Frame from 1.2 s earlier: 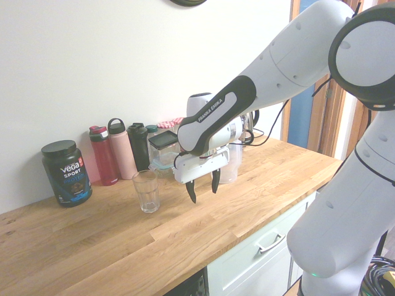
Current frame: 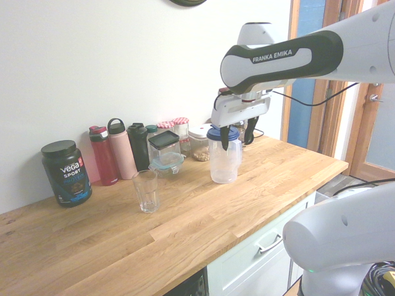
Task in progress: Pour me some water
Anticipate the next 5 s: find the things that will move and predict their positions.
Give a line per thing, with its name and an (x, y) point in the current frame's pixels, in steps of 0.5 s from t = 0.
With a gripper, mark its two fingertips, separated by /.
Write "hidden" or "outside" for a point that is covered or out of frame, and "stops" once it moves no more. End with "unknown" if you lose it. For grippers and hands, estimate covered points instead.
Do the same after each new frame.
clear pitcher with blue lid: (224, 155) (224, 155) (224, 155) (224, 155) (224, 155) (225, 150) (211, 143) (186, 143) (182, 146) (180, 150) (178, 153)
robot gripper: (225, 150)/(247, 143) (227, 152)/(246, 146) (229, 154)/(245, 148) (230, 156)/(243, 150) (233, 155)/(242, 150) (235, 149)/(241, 145) (223, 140)/(228, 137) (202, 135)/(206, 132) (196, 134)/(200, 131) (191, 137)/(194, 134) (186, 140)/(189, 137)

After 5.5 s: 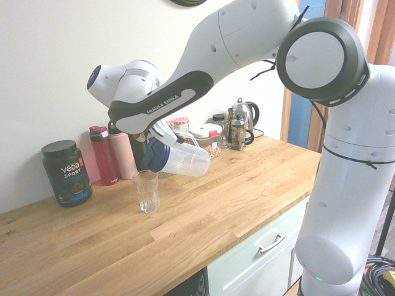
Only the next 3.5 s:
clear pitcher with blue lid: (177, 156) (177, 142) (199, 129) (213, 141) (222, 146) (229, 150) stops
robot gripper: (181, 143)/(184, 140) (185, 129)/(189, 126) (208, 117)/(212, 113) (223, 133)/(227, 130) (231, 143)/(235, 139) (237, 150)/(243, 145) (238, 152)/(249, 145) (238, 152)/(249, 144)

